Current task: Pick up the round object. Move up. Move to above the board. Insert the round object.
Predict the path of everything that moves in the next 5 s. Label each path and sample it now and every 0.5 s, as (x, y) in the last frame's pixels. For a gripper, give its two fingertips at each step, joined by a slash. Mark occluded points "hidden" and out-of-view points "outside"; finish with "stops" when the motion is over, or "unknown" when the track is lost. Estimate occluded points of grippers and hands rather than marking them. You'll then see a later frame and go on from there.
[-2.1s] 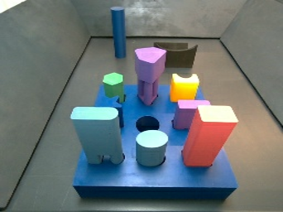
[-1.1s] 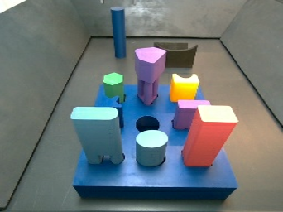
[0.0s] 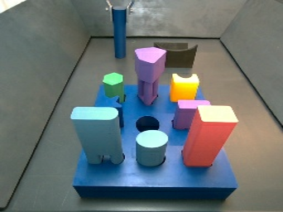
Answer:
dark blue cylinder: (120, 32) (120, 32) (119, 32) (119, 32) (119, 32) (119, 32) (119, 32) (119, 32) (118, 32) (114, 25) (106, 11)
gripper: (129, 22)/(113, 21) (126, 22)/(114, 21) (126, 22)/(114, 21) (125, 22)/(113, 22) (125, 22)/(113, 22) (125, 22)/(113, 22) (125, 22)/(113, 22) (125, 22)/(113, 22) (125, 22)/(113, 22) (121, 16)/(109, 15) outside

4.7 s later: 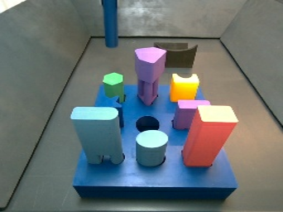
dark blue cylinder: (111, 20) (102, 6) hidden hidden hidden (117, 0) (136, 0) (145, 13) (150, 30) (154, 47) (154, 63)
gripper: (118, 7)/(105, 6) outside outside outside outside outside outside outside outside (182, 26)/(152, 24) (180, 55)/(153, 53)

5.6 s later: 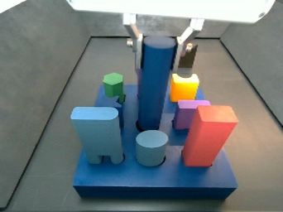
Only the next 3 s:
dark blue cylinder: (155, 83) (154, 85) (153, 86) (153, 86) (154, 91) (154, 99) (153, 107)
gripper: (171, 69)/(145, 67) (171, 72)/(144, 70) (169, 73)/(143, 72) (169, 73)/(143, 71) (170, 72)/(144, 70) (168, 88)/(145, 86) (166, 97)/(144, 94)

